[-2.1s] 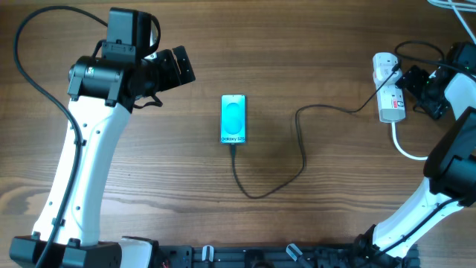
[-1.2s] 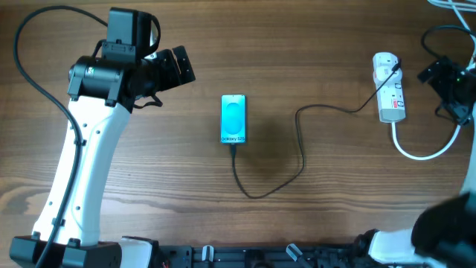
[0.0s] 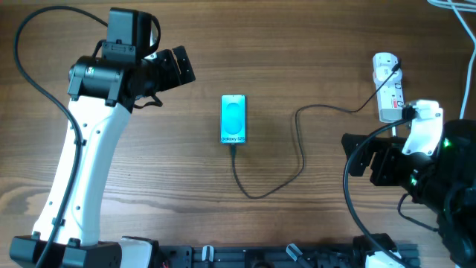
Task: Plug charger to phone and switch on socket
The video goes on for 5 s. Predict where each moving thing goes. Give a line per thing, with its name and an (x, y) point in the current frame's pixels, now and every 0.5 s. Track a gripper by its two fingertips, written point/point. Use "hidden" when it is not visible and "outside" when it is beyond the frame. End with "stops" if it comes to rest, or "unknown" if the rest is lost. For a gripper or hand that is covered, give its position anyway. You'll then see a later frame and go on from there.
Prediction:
robot's right gripper: (345, 138)/(388, 140) (345, 145)/(389, 146) (343, 171)/(385, 177) (344, 169)/(385, 179) (343, 160)/(384, 163) (334, 156)/(367, 156) (344, 133)/(383, 130) (340, 134)/(382, 130) stops

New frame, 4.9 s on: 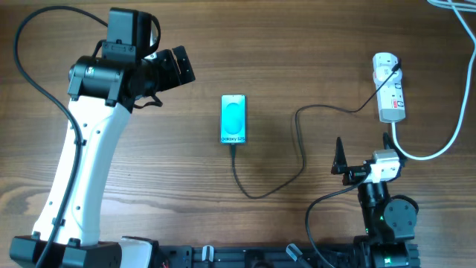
robot's left gripper: (149, 80)/(188, 67) (149, 80)/(188, 67) (149, 80)/(188, 67) (149, 80)/(188, 67) (142, 98)/(183, 85) (145, 129)/(184, 117) (144, 139)/(183, 133) (155, 150)/(191, 155) (152, 140)/(188, 149) (146, 139)/(182, 146) (138, 140)/(176, 145)

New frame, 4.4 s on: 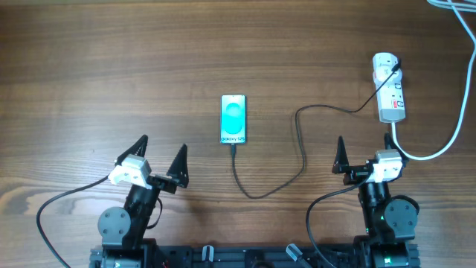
robot's left gripper: (147, 136)/(184, 145) (141, 140)/(179, 146) (129, 142)/(168, 143) (122, 143)/(162, 141) (122, 143)/(162, 142) (127, 142)/(167, 143) stops

